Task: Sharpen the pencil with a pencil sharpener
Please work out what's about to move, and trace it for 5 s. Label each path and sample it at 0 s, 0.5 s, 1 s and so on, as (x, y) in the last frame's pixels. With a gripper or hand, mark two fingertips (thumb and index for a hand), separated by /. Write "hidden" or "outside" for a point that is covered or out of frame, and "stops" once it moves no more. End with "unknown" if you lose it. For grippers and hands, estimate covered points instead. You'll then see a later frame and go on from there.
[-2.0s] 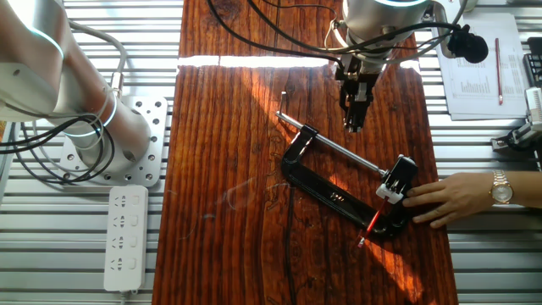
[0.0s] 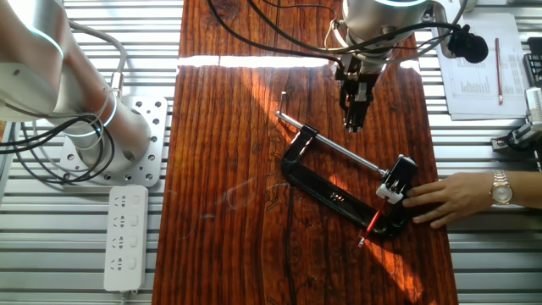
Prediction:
gripper: (344, 81)/(348, 125) (342, 83)/(348, 125) (343, 95)/(347, 117) (344, 106)/(344, 107) stops

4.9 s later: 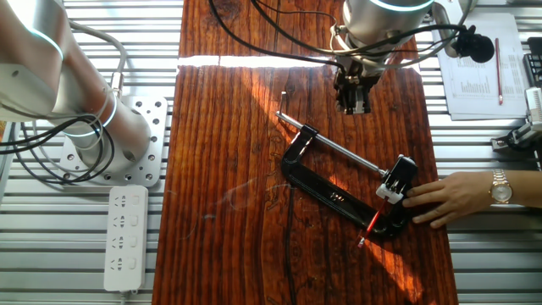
human hand: (440, 180)/(407, 193) (440, 180)/(407, 193) (440, 180)/(407, 193) (440, 180)/(407, 193) (440, 180)/(407, 193) (440, 180)/(407, 193) (444, 180)/(412, 192) (465, 177)/(437, 189) (486, 173)/(461, 185) outside outside
gripper: (341, 108)/(341, 108) (341, 108)/(341, 108) (341, 108)/(341, 108) (341, 110)/(341, 110) (344, 113)/(344, 113) (359, 123)/(359, 123) (388, 124)/(388, 124) (396, 128)/(396, 128) (400, 130)/(400, 130) (405, 126)/(405, 126) (405, 127)/(405, 127)

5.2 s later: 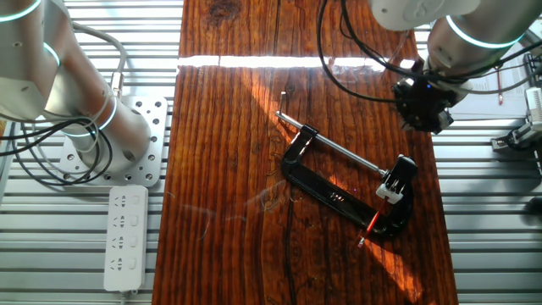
human hand: outside outside outside outside outside outside outside outside (532, 167)/(519, 177) (499, 173)/(479, 183) (445, 182)/(413, 192)
gripper: (405, 127)/(405, 127) (403, 127)/(403, 127) (402, 125)/(402, 125) (405, 130)/(405, 130) (412, 141)/(412, 141) (417, 146)/(425, 151) (415, 148)/(421, 152) (413, 154)/(413, 154) (406, 154)/(414, 159) (406, 154)/(414, 158) (399, 155)/(407, 160)

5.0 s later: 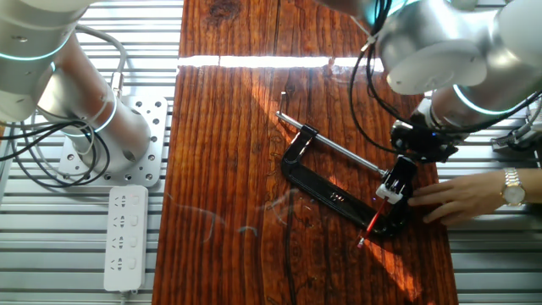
gripper: (398, 155)/(406, 160) (396, 151)/(404, 155) (396, 153)/(404, 157) (395, 154)/(402, 158) (396, 156)/(400, 158) (397, 158)/(400, 159) (401, 161)/(404, 162) (403, 162)/(407, 163) (405, 163)/(409, 165) stops

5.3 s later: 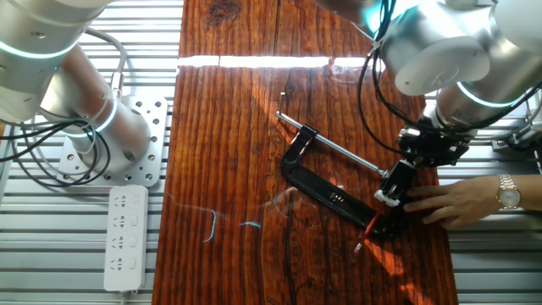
human hand: (441, 186)/(407, 193) (438, 181)/(408, 184) (434, 175)/(408, 172) stops
gripper: (410, 166)/(413, 168) (409, 165)/(412, 166) (409, 166)/(412, 167) (409, 167)/(412, 168) (410, 165)/(413, 166) (407, 169)/(411, 171) (410, 169)/(413, 170) (417, 170)/(421, 172) (423, 166)/(427, 167) (425, 165)/(429, 166) (421, 158)/(424, 160)

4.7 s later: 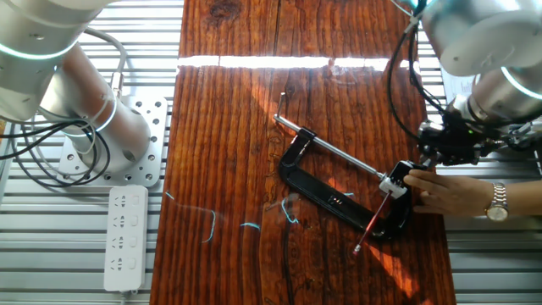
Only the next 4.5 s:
gripper: (425, 163)/(429, 164) (415, 153)/(418, 155) (408, 149)/(412, 151) (398, 149)/(401, 151) (393, 154)/(396, 156) (396, 156)/(400, 158) (401, 163)/(404, 165) (408, 167)/(411, 169) (417, 168)/(420, 169) (421, 168)/(425, 169)

